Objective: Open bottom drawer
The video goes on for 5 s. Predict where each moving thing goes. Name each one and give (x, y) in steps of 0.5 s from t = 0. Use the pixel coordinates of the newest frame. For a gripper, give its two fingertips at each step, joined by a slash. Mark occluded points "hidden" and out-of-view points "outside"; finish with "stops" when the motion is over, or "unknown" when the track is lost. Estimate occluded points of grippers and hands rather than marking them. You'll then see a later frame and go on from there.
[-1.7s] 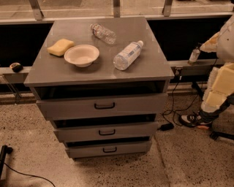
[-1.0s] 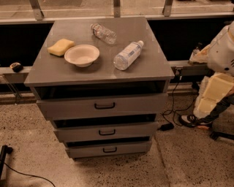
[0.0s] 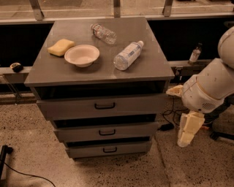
white robot gripper with yellow fingers: (167, 92)/(181, 145) (154, 99)/(169, 149) (146, 105)/(159, 154) (141, 112)/(151, 160) (137, 119)/(142, 165) (135, 127)/(135, 169) (134, 130)/(134, 170) (134, 132)/(134, 170) (137, 136)/(137, 171) (135, 139)/(138, 173) (132, 142)/(138, 176)

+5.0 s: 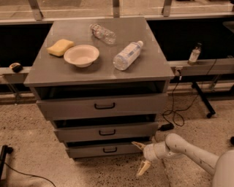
grey drawer with black handle: (109, 149) (109, 149) (109, 149) (109, 149) (109, 149) (109, 149) (109, 149) (109, 149) (109, 152) stops
white robot gripper with yellow fingers: (132, 142)/(138, 176) (128, 144)/(134, 177) (124, 146)/(130, 177) (123, 146)/(129, 177) (128, 143)/(133, 173) (130, 141)/(134, 169) (129, 141)/(132, 165) (128, 141)/(130, 159) (128, 146)/(129, 158) (128, 151)/(129, 158) (127, 147)/(129, 159)

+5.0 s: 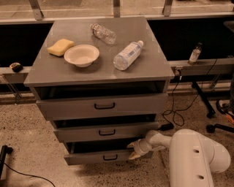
grey drawer with black handle: (109, 153) (109, 152) (109, 153) (109, 154) (109, 159) (110, 162) stops
white robot gripper with yellow fingers: (127, 147)/(129, 159) (128, 141)/(133, 165) (129, 143)/(133, 168) (129, 149)/(133, 168) (131, 160)/(134, 171) (133, 167)/(135, 173) (131, 164)/(132, 168) (129, 162)/(130, 165) (130, 161)/(131, 164) (132, 160)/(133, 163) (133, 162)/(135, 165)

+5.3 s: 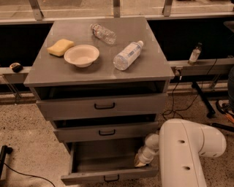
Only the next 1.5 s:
white robot gripper with yellow fingers: (135, 164)/(136, 167) (134, 168)/(136, 171) (134, 172)/(136, 174) (134, 174)/(136, 177)

